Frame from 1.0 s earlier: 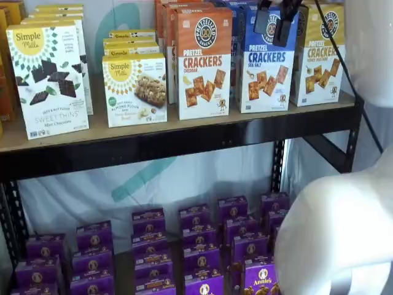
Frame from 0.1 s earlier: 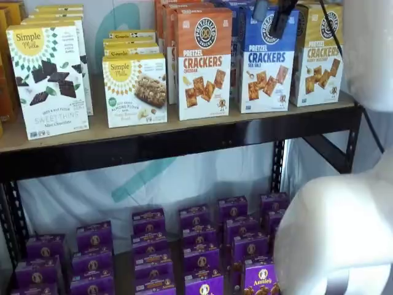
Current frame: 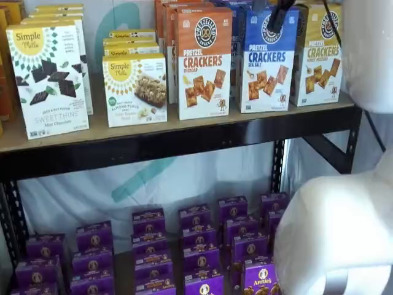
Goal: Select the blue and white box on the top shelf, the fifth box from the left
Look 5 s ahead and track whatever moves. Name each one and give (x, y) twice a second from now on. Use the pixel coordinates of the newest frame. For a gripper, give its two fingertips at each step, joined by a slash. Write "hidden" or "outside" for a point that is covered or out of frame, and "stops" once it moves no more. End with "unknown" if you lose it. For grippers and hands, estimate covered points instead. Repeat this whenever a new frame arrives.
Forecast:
black two-finger gripper: (273, 31)/(258, 12) (270, 17)/(260, 1) (268, 16)/(260, 1) (269, 17)/(263, 2) (275, 18)/(268, 4) (278, 18)/(271, 5) (277, 20)/(270, 7) (275, 25)/(269, 12) (274, 30)/(268, 17) (273, 34)/(268, 21) (273, 35)/(268, 23)

